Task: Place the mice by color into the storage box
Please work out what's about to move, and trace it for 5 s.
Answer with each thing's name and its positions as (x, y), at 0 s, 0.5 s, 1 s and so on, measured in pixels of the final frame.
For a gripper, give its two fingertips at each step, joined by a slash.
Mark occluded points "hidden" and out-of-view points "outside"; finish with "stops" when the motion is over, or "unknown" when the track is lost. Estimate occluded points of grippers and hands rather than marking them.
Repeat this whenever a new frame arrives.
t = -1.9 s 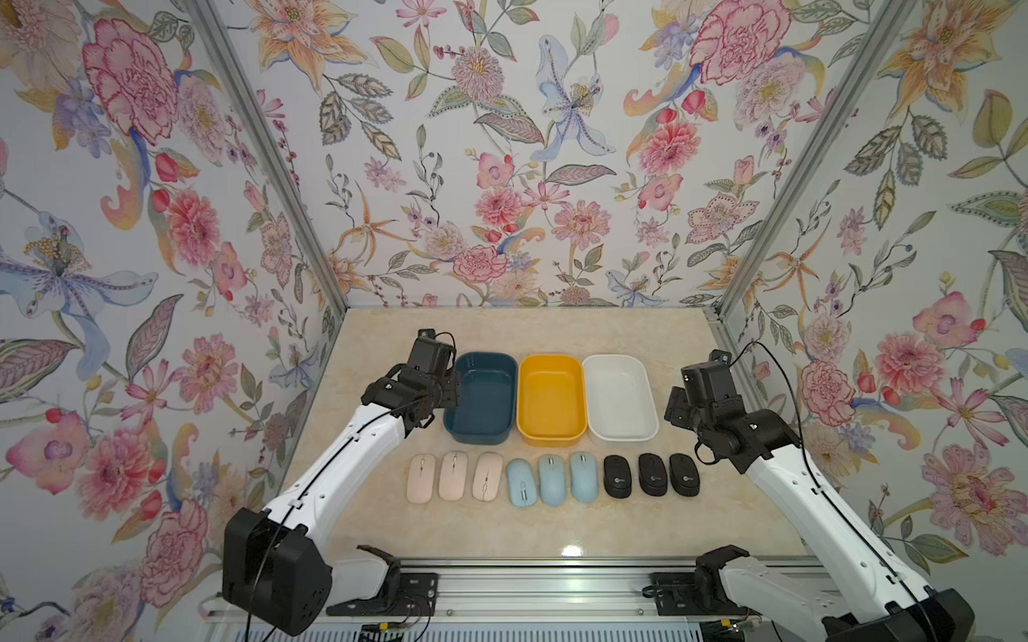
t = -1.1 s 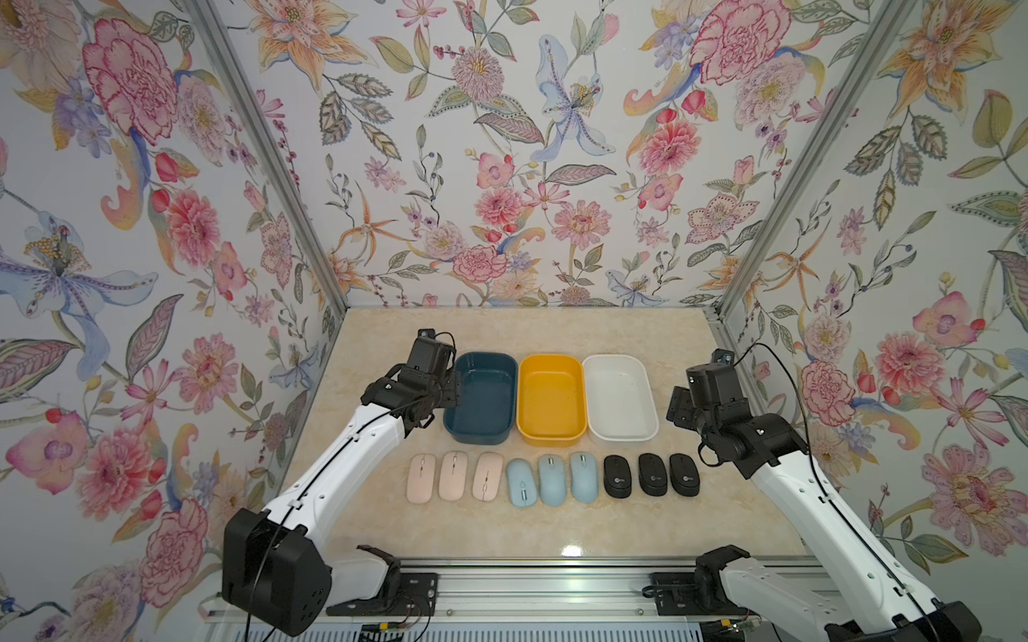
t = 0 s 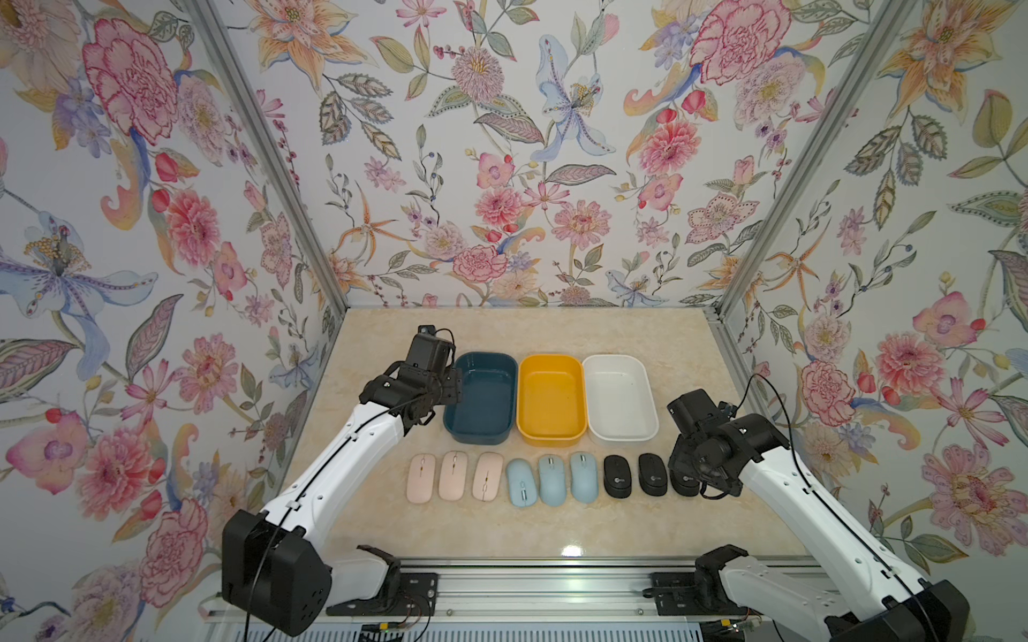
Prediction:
black mouse: (684, 473) (684, 473) (684, 473) (684, 473) (684, 473) (684, 473) (686, 468) (689, 460) (686, 436) (668, 392) (633, 375)
robot's right gripper: (683, 462)/(722, 478) (681, 473)/(721, 493) (675, 472)/(715, 490) (670, 473)/(708, 488) (669, 470)/(706, 485) (672, 473)/(699, 484) (673, 471)/(700, 482) (676, 466)/(703, 477) (681, 432)/(709, 443) (655, 390)/(683, 397) (618, 374)/(643, 377)

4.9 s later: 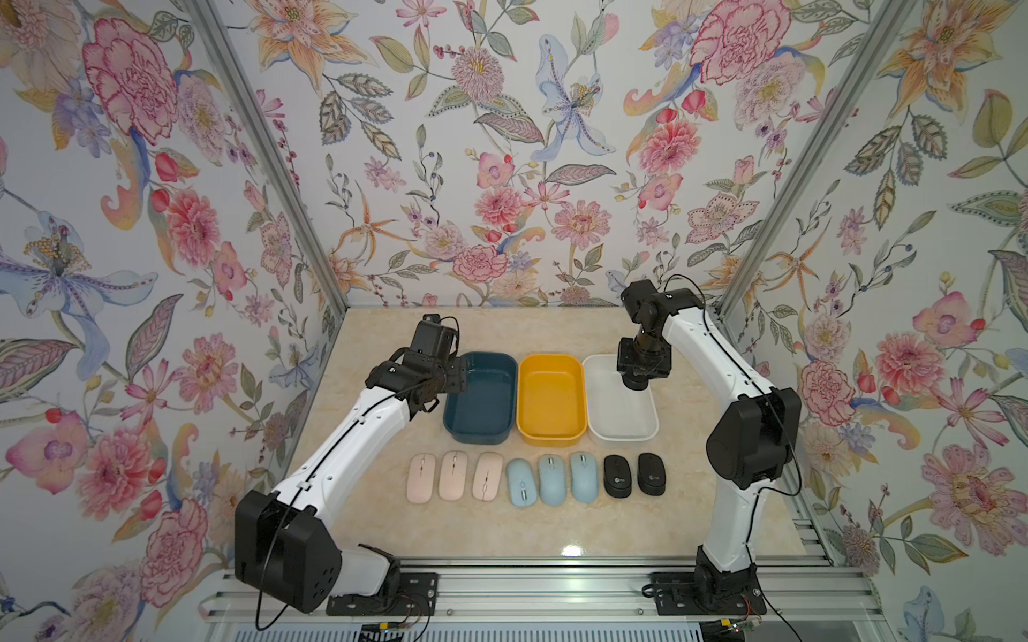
black mouse: (636, 372) (620, 384) (612, 388) stops
robot's right gripper: (623, 373)/(649, 377) (609, 386)/(633, 387) (600, 391)/(623, 393) (594, 388)/(624, 390) (604, 379)/(634, 380) (640, 438)/(674, 440) (638, 476)/(678, 484) (631, 472)/(669, 481) stops

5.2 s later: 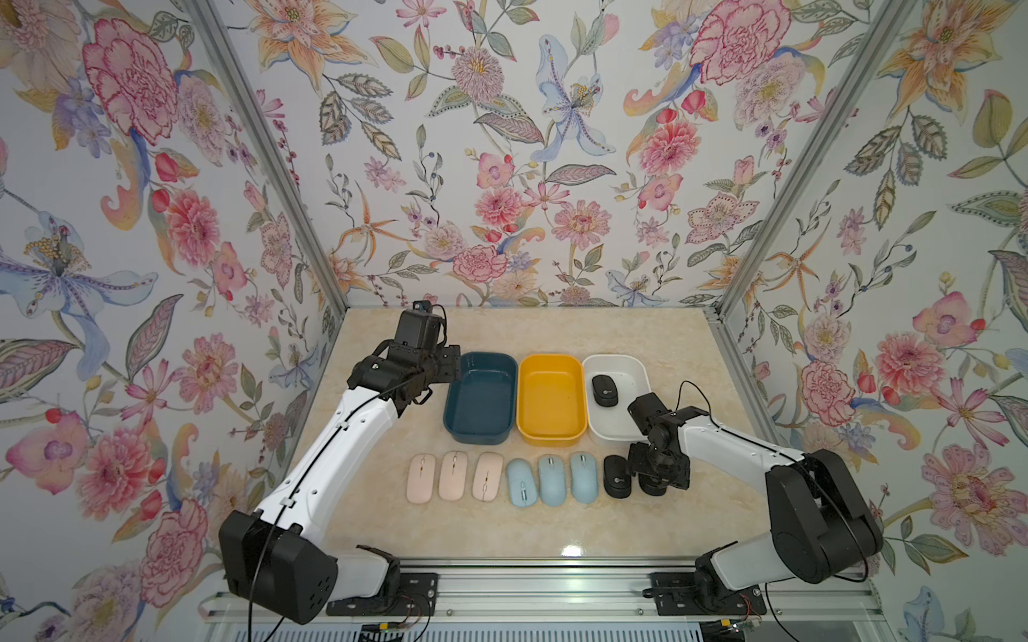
black mouse: (652, 473) (654, 474) (662, 465) (649, 406) (628, 389) (628, 390) (630, 395) stops
robot's right gripper: (636, 474)/(671, 484) (639, 476)/(667, 483) (652, 474)/(681, 481) (633, 401)/(661, 406) (612, 388)/(637, 389) (614, 391)/(639, 393) (616, 395)/(641, 396) (614, 395)/(642, 396) (614, 414)/(647, 414) (619, 488)/(657, 490) (605, 483)/(643, 486)

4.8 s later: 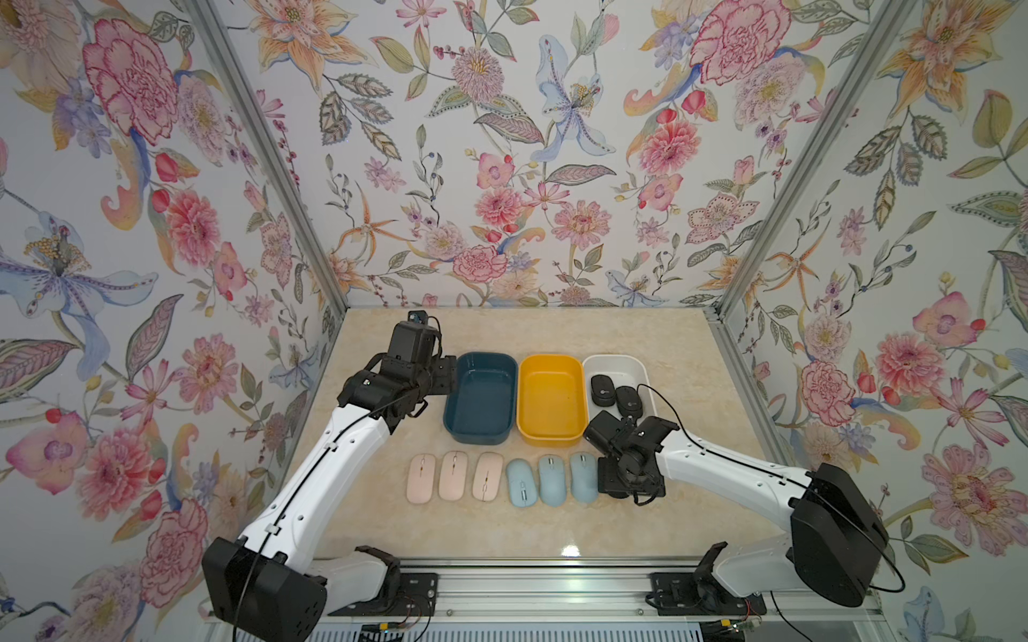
black mouse: (617, 475) (617, 475) (617, 475) (617, 475) (627, 476) (630, 443) (625, 404) (613, 398) (609, 404) (609, 421) (607, 422)
robot's right gripper: (608, 484)/(646, 487) (605, 480)/(642, 484) (601, 481)/(637, 483) (602, 480)/(629, 482) (613, 481)/(641, 484) (616, 449)/(645, 452) (612, 405)/(639, 407) (600, 399)/(624, 399) (598, 408)/(622, 408) (594, 409)/(622, 409) (595, 387)/(627, 386)

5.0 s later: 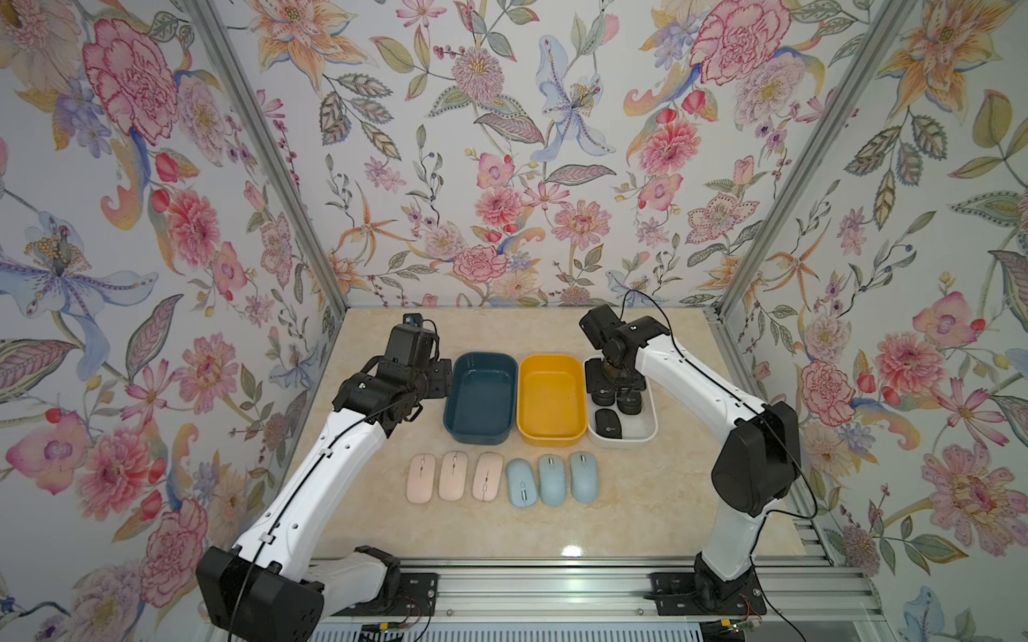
light blue mouse: (583, 477) (583, 477) (583, 477) (583, 477) (584, 477) (586, 478) (589, 457) (569, 392) (557, 375) stops
robot's right gripper: (595, 387)/(627, 386) (592, 460)/(630, 457) (575, 479)/(611, 478) (568, 481)/(603, 480) (573, 484)/(605, 483) (575, 484)/(601, 484) (578, 468)/(605, 467) (557, 388)/(583, 387) (542, 375)/(566, 373) (540, 385)/(562, 382) (541, 385)/(562, 383)

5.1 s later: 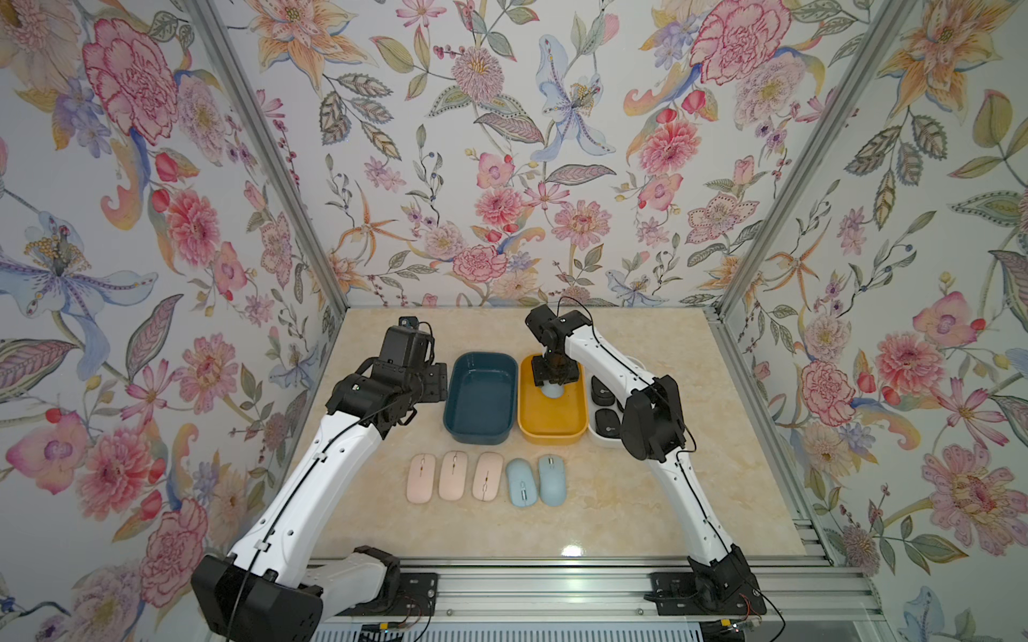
light blue mouse: (551, 478) (551, 478) (551, 478) (551, 478) (551, 478) (551, 478) (551, 478) (554, 478) (555, 476) (547, 423) (553, 388)
robot's right gripper: (540, 384)/(562, 382) (537, 380)/(563, 377) (543, 366)/(571, 361) (549, 437)/(580, 431) (541, 468)/(573, 463) (536, 480)/(569, 475) (540, 482)/(572, 479) (543, 482)/(567, 480) (542, 480)/(567, 476) (533, 413)/(560, 412) (538, 388)/(562, 384)

